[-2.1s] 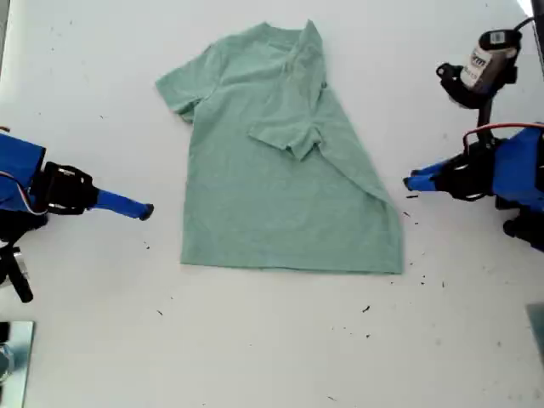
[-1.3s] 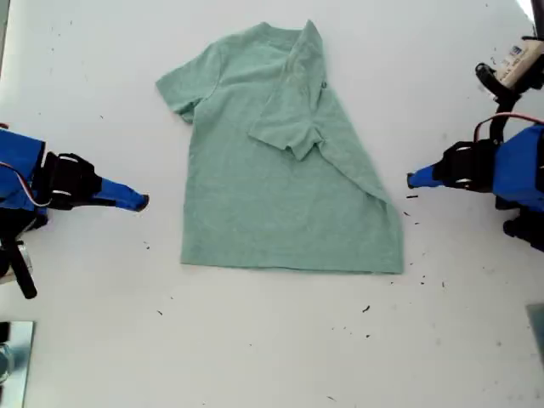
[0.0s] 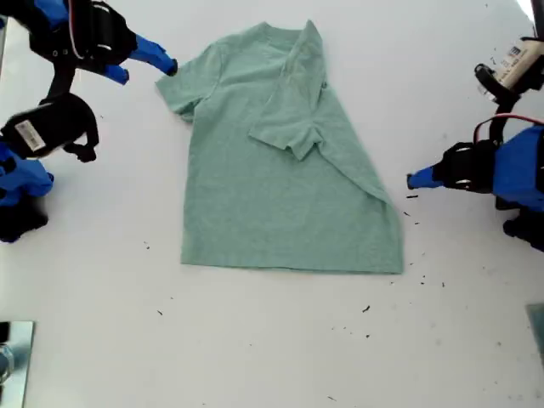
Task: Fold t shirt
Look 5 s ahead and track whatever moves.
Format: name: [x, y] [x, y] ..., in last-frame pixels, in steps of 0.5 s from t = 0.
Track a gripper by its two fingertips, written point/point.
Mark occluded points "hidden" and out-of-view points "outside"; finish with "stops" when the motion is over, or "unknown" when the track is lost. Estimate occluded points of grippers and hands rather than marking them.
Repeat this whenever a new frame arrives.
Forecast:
mint green t-shirt: [275, 161] [275, 161] [275, 161] [272, 160] [279, 167] [285, 174] stops
robot's left gripper: [152, 80]/[122, 82] [175, 84]/[148, 86] [185, 94]/[183, 94] [200, 47]/[200, 47] [259, 84]/[258, 84] [299, 112]/[287, 110] [215, 74]/[207, 74] [153, 180]/[153, 180] stops
robot's right gripper: [416, 183]/[414, 183] [416, 185]/[414, 185] [416, 186]/[414, 185] [416, 186]/[414, 185] [416, 186]/[414, 186] [416, 189]/[414, 188] [416, 189]/[414, 188] [414, 188]/[412, 188] [429, 177]/[427, 177] [410, 170]/[380, 182] [419, 201]/[387, 212]

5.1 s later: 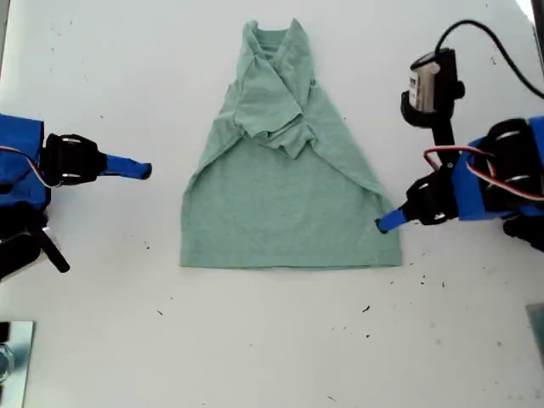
mint green t-shirt: [286, 174] [289, 174] [300, 178] [313, 183] [303, 179] [299, 176] stops
robot's left gripper: [152, 181]/[152, 181] [152, 181]/[152, 181] [152, 181]/[152, 181] [152, 181]/[152, 181] [152, 181]/[152, 181] [152, 181]/[152, 181] [152, 181]/[152, 181] [149, 189]/[149, 189] [154, 199]/[154, 199] [198, 237]/[174, 232] [215, 249]/[185, 241]
robot's right gripper: [417, 207]/[387, 217] [409, 222]/[393, 227] [412, 222]/[410, 222] [422, 210]/[421, 210] [365, 221]/[365, 221] [342, 230]/[312, 242] [411, 188]/[403, 192] [432, 191]/[430, 192] [430, 191]/[428, 191] stops

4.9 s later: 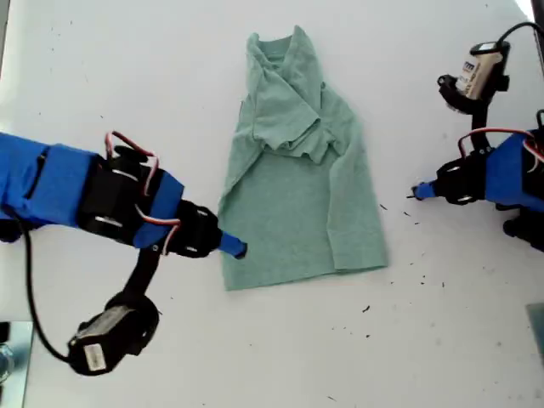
mint green t-shirt: [299, 176] [288, 176] [280, 175] [286, 172] [292, 170] [296, 168] stops
robot's left gripper: [211, 247]/[181, 239] [225, 252]/[218, 251] [216, 235]/[215, 235] [242, 225]/[242, 225] [270, 235]/[270, 235] [313, 251]/[303, 248] [291, 221]/[271, 215] [179, 210]/[178, 210] [146, 236]/[146, 236] [143, 226]/[135, 225] [145, 220]/[139, 217]
robot's right gripper: [428, 190]/[425, 191] [427, 191]/[425, 191] [426, 191]/[424, 192] [426, 191]/[424, 192] [425, 191]/[423, 191] [426, 191]/[423, 191] [425, 191]/[423, 191] [426, 191]/[424, 192] [418, 196]/[416, 196] [418, 193]/[415, 193] [417, 189]/[414, 191]

